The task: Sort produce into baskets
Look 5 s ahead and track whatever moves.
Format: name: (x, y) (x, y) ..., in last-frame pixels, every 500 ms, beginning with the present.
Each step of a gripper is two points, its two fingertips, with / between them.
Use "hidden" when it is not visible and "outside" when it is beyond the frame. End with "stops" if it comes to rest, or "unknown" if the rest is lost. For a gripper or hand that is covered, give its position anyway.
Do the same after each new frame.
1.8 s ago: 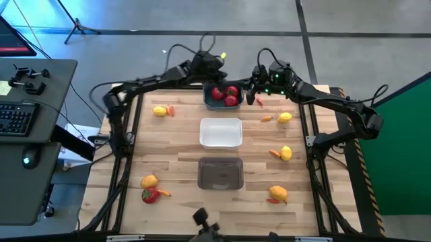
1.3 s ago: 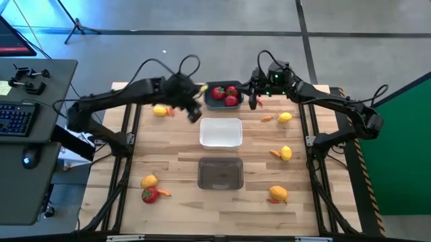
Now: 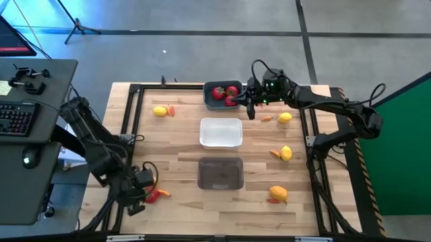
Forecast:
red tomato: (150, 195) (150, 195) (150, 195) (150, 195) (164, 184) (187, 163) (205, 109) (214, 99) stops
robot's left gripper: (146, 198)/(146, 198) (145, 192)/(147, 199) (147, 189)/(149, 197) (148, 192)/(149, 194) (154, 196)/(154, 196) (186, 157)/(186, 157) (204, 107)/(204, 107) (213, 95)/(213, 95) (213, 96)/(213, 97) (213, 97)/(215, 98) (214, 89)/(214, 89)
robot's right gripper: (231, 100)/(231, 100) (231, 102)/(231, 102) (231, 101)/(231, 101) (231, 101)/(231, 101) (231, 101)/(231, 101) (234, 95)/(234, 95) (238, 87)/(238, 87) (242, 81)/(242, 81) (242, 80)/(242, 80) (242, 80)/(242, 80) (245, 88)/(245, 88)

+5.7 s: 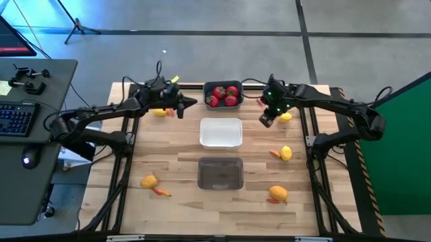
small orange carrot: hidden (267, 119) hidden hidden hidden hidden hidden (222, 130) stops
robot's left gripper: (197, 101)/(197, 101) (195, 99)/(195, 99) (195, 103)/(195, 103) (193, 103)/(193, 103) (195, 108)/(195, 108) (193, 113)/(193, 113) (192, 111)/(192, 111) (190, 111)/(190, 111) (175, 114)/(175, 114) (173, 111)/(179, 112) (171, 111)/(177, 113)
robot's right gripper: (265, 115)/(266, 114) (269, 118)/(270, 112) (265, 121)/(266, 117) (260, 119)/(260, 119) (231, 123)/(231, 123) (221, 128)/(221, 128) (221, 130)/(222, 130) (224, 125)/(228, 123) (239, 104)/(239, 104) stops

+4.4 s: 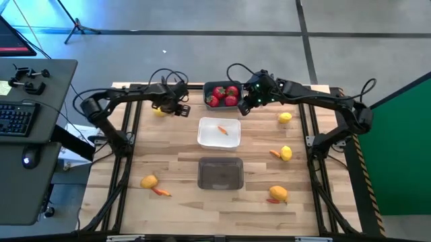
red chili pepper: hidden hidden hidden (176, 114) (176, 115) hidden (210, 126) (214, 134) (216, 142) stops
robot's left gripper: (172, 111)/(178, 113) (171, 111)/(178, 113) (178, 113)/(182, 115) (176, 111)/(181, 114) (178, 116)/(181, 118) (192, 113)/(192, 113) (209, 128)/(210, 128) (212, 136)/(212, 136) (213, 131)/(216, 135) (219, 122)/(219, 122) (209, 119)/(209, 119)
robot's right gripper: (240, 103)/(240, 103) (240, 103)/(240, 103) (240, 102)/(240, 102) (240, 102)/(240, 102) (240, 102)/(240, 102) (240, 102)/(240, 102) (240, 99)/(240, 99) (240, 101)/(240, 101) (249, 111)/(249, 111) (268, 150)/(268, 150) (290, 187)/(290, 187)

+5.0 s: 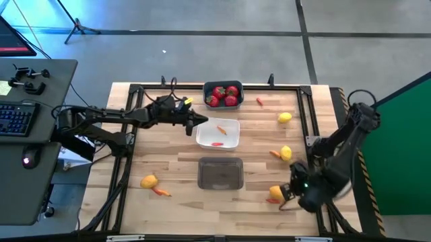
small orange carrot: hidden (284, 199) (284, 199) (284, 199) (286, 196) (278, 176) (258, 151) (234, 131) hidden hidden hidden
robot's left gripper: (209, 119)/(209, 119) (208, 118)/(208, 118) (208, 119)/(208, 119) (208, 120)/(208, 120) (208, 120)/(208, 120) (208, 120)/(208, 120) (208, 120)/(208, 120) (206, 121)/(206, 121) (200, 120)/(200, 120) (187, 130)/(187, 130) (169, 150)/(169, 150)
robot's right gripper: (290, 187)/(290, 187) (290, 195)/(290, 195) (283, 205)/(287, 203) (285, 202)/(289, 199) (288, 200)/(289, 200) (293, 189)/(293, 189) (256, 154)/(256, 154) (229, 133)/(229, 133) (221, 132)/(221, 132) (217, 130)/(221, 126) (215, 135)/(215, 135)

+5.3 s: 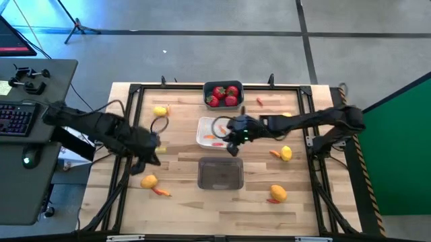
robot's left gripper: (160, 165)/(160, 165) (149, 191)/(149, 191) (155, 190)/(152, 197) (158, 189)/(156, 194) (157, 191)/(155, 196) (158, 193)/(157, 193) (159, 199)/(159, 199) (184, 162)/(184, 162) (218, 127)/(218, 127) (219, 130)/(219, 130) (219, 130)/(221, 132)
robot's right gripper: (223, 139)/(223, 139) (247, 133)/(247, 133) (251, 131)/(251, 131) (252, 132)/(252, 132) (252, 133)/(252, 133) (253, 133)/(253, 133) (253, 134)/(253, 134) (253, 132)/(253, 132) (254, 123)/(254, 123) (254, 117)/(254, 117) (254, 115)/(254, 115)

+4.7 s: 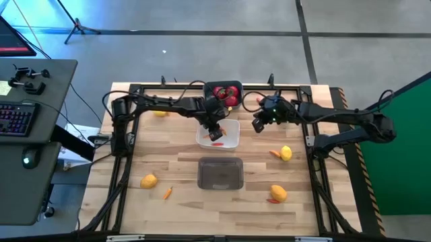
small orange carrot: (168, 110) (168, 110) (168, 110) (168, 110) (168, 110) (168, 110) (174, 108) (188, 110) (211, 117) hidden hidden
robot's left gripper: (220, 131)/(220, 132) (220, 125)/(222, 128) (208, 119)/(208, 119) (179, 106)/(182, 108) (167, 105)/(174, 108) (166, 107)/(172, 109) (170, 108)/(171, 108) (189, 97)/(189, 97) (216, 112)/(216, 112) (222, 130)/(222, 130) (221, 122)/(221, 126)
robot's right gripper: (254, 115)/(254, 115) (255, 115)/(255, 115) (253, 115)/(253, 115) (251, 116)/(253, 115) (251, 116)/(253, 114) (251, 117)/(253, 115) (251, 117)/(253, 116) (252, 132)/(252, 132) (242, 139)/(242, 139) (245, 138)/(245, 138) (255, 144)/(255, 143)

